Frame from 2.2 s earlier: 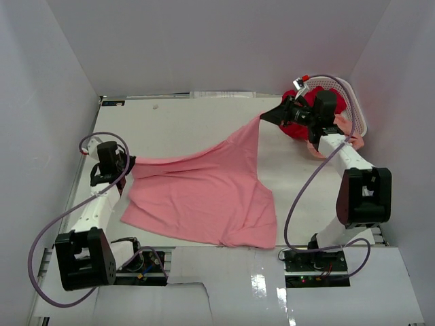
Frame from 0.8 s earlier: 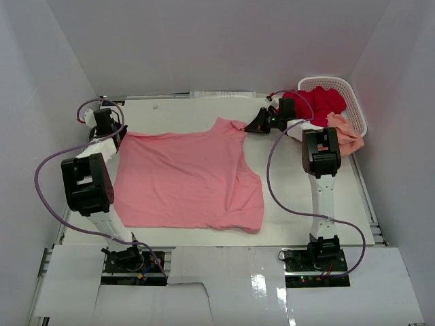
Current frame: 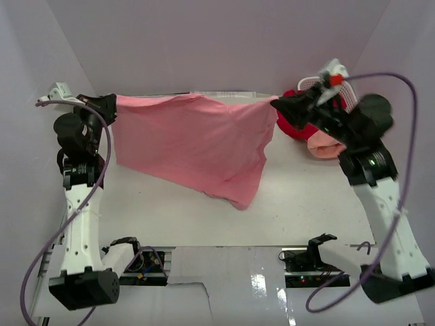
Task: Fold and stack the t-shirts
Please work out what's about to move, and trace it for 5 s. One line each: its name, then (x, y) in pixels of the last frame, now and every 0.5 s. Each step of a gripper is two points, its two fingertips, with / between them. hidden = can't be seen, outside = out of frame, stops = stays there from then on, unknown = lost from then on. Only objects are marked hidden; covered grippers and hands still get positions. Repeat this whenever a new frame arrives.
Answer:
pink t-shirt: (198, 144) (245, 165) (224, 179) (203, 193) (197, 185) (194, 180) (192, 172) (202, 133) (225, 143) (223, 187) (226, 223)
robot's left gripper: (114, 95)/(114, 95) (105, 109)/(105, 109) (125, 128)/(125, 128) (135, 145)/(135, 145) (134, 133)/(134, 133) (125, 133)/(125, 133) (123, 132)/(123, 132) (117, 89)/(117, 89) (118, 93)/(118, 93) (87, 115)/(87, 115) (75, 132)/(75, 132)
robot's right gripper: (272, 99)/(272, 99) (342, 137)/(342, 137) (277, 107)/(277, 107) (248, 133)/(248, 133) (248, 126)/(248, 126) (250, 121)/(250, 121) (255, 119)/(255, 119) (281, 70)/(281, 70) (332, 110)/(332, 110) (392, 148)/(392, 148) (406, 179)/(406, 179)

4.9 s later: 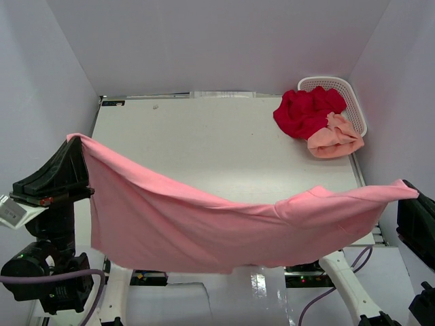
pink t-shirt: (221, 221) (242, 231) (250, 238) (234, 225) (216, 207) (210, 194) (210, 184) (208, 178) stops
robot's left gripper: (74, 132)/(74, 132) (62, 136)/(62, 136) (59, 139)/(59, 139) (67, 136)/(67, 136) (98, 133)/(98, 133) (128, 138)/(128, 138) (139, 133)/(139, 133) (136, 123)/(136, 123) (128, 128)/(128, 128) stops
robot's right gripper: (404, 175)/(404, 175) (429, 210)/(429, 210) (426, 228)/(426, 228) (401, 196)/(401, 196) (305, 99)/(305, 99) (275, 119)/(275, 119) (259, 104)/(259, 104) (252, 113)/(254, 113) (252, 115)/(263, 116) (250, 125)/(257, 125) (256, 128)/(256, 128)

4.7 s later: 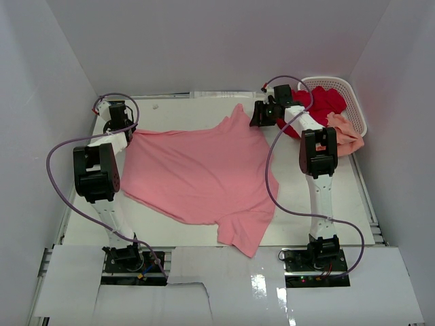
robot's left gripper: (129, 127)/(129, 127) (129, 126)/(129, 126) (130, 126)/(130, 126) (133, 123)/(133, 123) (136, 122)/(136, 122) (137, 121)/(137, 121) (137, 122)/(137, 122) (137, 122)/(137, 122) (137, 122)/(137, 122) (136, 122)/(136, 122) (133, 133)/(133, 133)
robot's right gripper: (250, 125)/(258, 126) (259, 130)/(259, 130) (258, 122)/(267, 122) (250, 115)/(257, 115) (241, 110)/(249, 109) (239, 108)/(247, 107) (240, 108)/(248, 107) (241, 110)/(248, 109) (245, 112)/(245, 112) (246, 111)/(246, 111) (249, 100)/(249, 100)

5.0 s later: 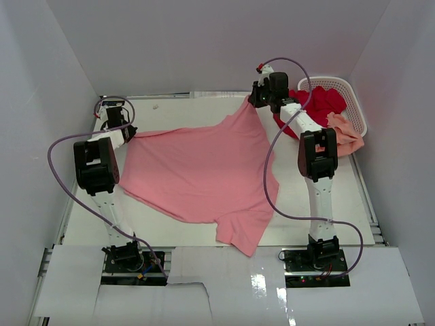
robot's left gripper: (132, 133)/(132, 133) (131, 119)/(131, 119) (135, 120)/(135, 120) (137, 122)/(137, 122) (136, 120)/(136, 120) (137, 133)/(137, 133) (133, 126)/(133, 126) (129, 119)/(129, 119) (123, 122)/(123, 122) (126, 128)/(126, 128) (124, 127)/(124, 127)
robot's right gripper: (249, 100)/(249, 100) (248, 113)/(248, 113) (249, 107)/(249, 107) (248, 105)/(248, 105) (249, 112)/(249, 112) (256, 115)/(256, 115) (262, 121)/(262, 121) (263, 126)/(263, 126) (263, 129)/(263, 129) (262, 134)/(262, 134) (264, 138)/(264, 138)

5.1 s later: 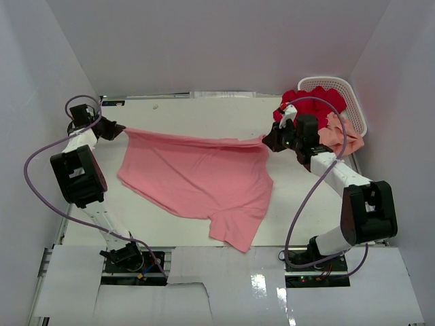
robot's left gripper: (124, 127)/(124, 127) (131, 150)/(131, 150) (130, 154)/(130, 154) (116, 136)/(119, 127) (138, 123)/(143, 116) (142, 128)/(148, 122) (138, 141)/(142, 136) (136, 142)/(140, 137) (136, 140)/(140, 136) (132, 137)/(137, 132) (132, 136)/(132, 136)
robot's right gripper: (263, 140)/(263, 140) (259, 161)/(259, 161) (257, 179)/(270, 178) (255, 146)/(267, 145) (255, 144)/(267, 144) (258, 145)/(263, 144) (260, 147)/(260, 147) stops

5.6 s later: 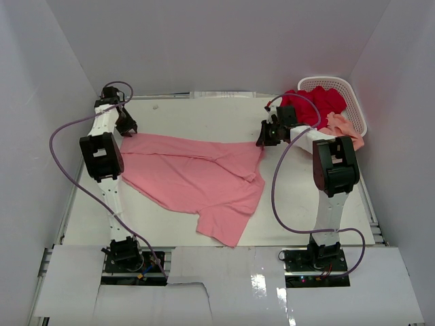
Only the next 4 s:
pink t-shirt: (195, 181) (195, 181) (195, 180) (197, 176) (202, 162) (206, 154) (207, 152) stops
robot's left gripper: (130, 137)/(135, 133) (129, 138)/(135, 134) (130, 138)/(130, 138) (131, 135)/(131, 135) (139, 127)/(139, 127) (145, 121)/(145, 121) (145, 122)/(145, 122) (143, 125)/(143, 125) (140, 116)/(143, 111)
robot's right gripper: (258, 144)/(258, 144) (257, 143)/(257, 143) (256, 142)/(256, 142) (253, 132)/(253, 132) (261, 121)/(261, 121) (261, 113)/(261, 113) (260, 106)/(260, 106) (261, 104)/(262, 104) (258, 106)/(267, 108)

